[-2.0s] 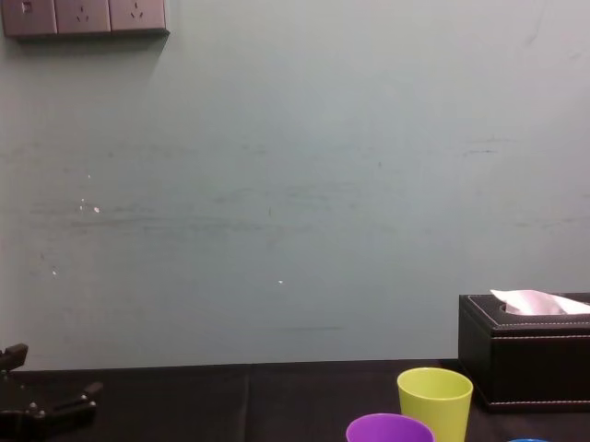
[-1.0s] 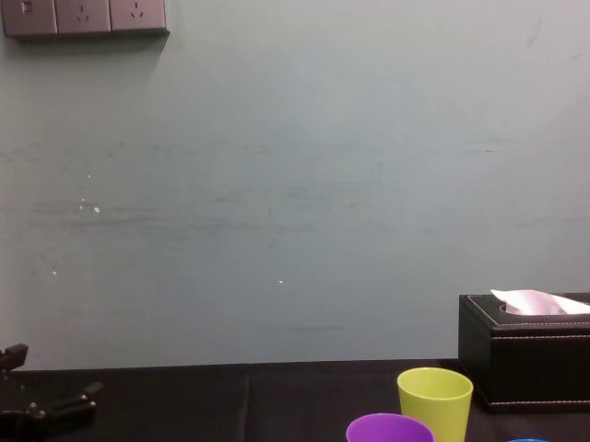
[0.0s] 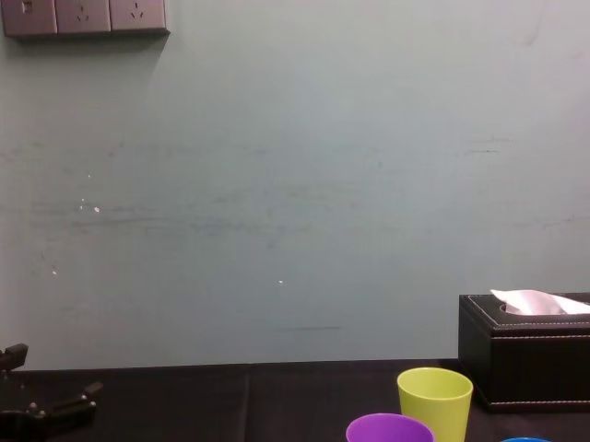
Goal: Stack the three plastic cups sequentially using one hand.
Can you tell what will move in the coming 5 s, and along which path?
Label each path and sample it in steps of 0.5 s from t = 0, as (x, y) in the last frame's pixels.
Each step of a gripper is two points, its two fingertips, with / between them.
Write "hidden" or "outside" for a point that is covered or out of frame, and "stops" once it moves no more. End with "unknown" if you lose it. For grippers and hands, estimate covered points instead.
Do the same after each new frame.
blue plastic cup: (528, 440) (545, 435) (508, 343) (484, 342) (460, 340) (440, 340) (438, 352) (434, 401) stops
right gripper: outside outside (466, 341)/(519, 326) (444, 340)/(493, 324) (421, 339)/(467, 323) (403, 339)/(446, 322) (401, 342)/(447, 324) (396, 344)/(460, 319) (407, 328)/(481, 306) (500, 390)/(556, 359) outside

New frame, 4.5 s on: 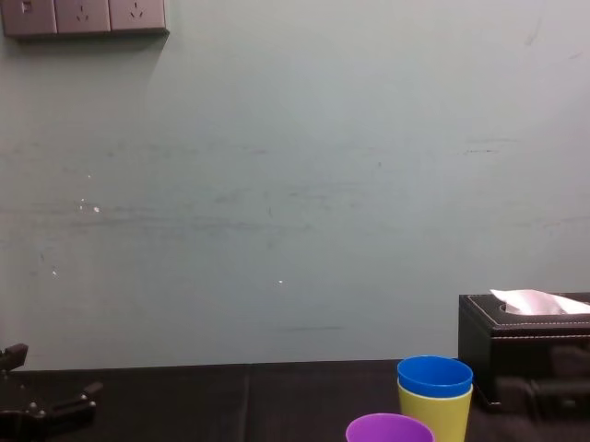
right gripper: (500, 390)/(556, 359) outside outside outside outside outside outside outside (373, 440)/(436, 440) (366, 440)/(428, 440) (365, 440)/(410, 440)

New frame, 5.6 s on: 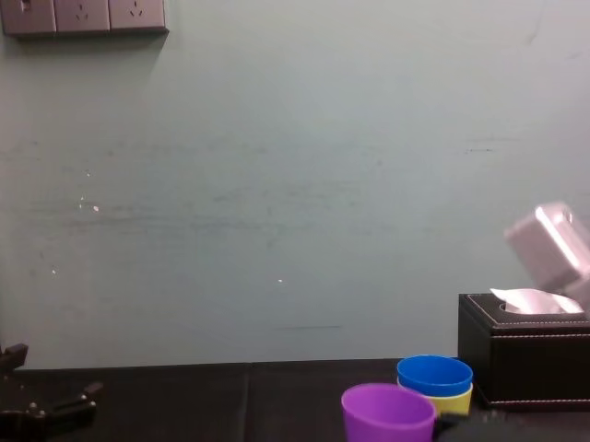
purple plastic cup: (389, 435) (391, 348) (419, 286) (436, 299) (442, 313) (440, 325) (439, 331) (436, 364) (433, 390) stops
right gripper: (361, 440)/(404, 427) (360, 351)/(404, 332) (388, 287)/(429, 274) (405, 300)/(444, 286) (412, 314)/(451, 300) (410, 327)/(448, 311) (408, 332)/(447, 317) (408, 327)/(457, 308) (422, 323)/(479, 302) (492, 320)/(552, 303) (553, 381)/(588, 370)

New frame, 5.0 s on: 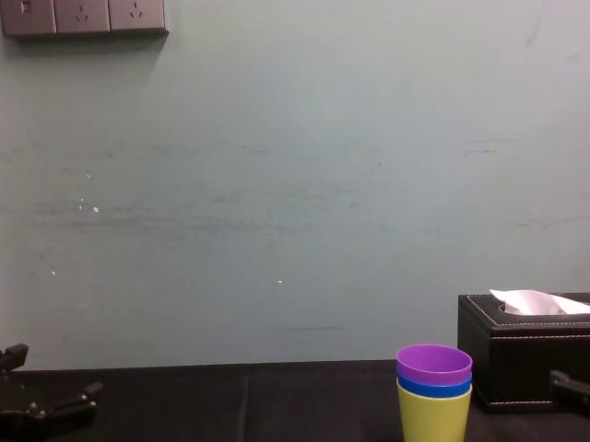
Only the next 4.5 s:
right gripper: (553, 381)/(588, 370) (548, 394)/(588, 381) stops

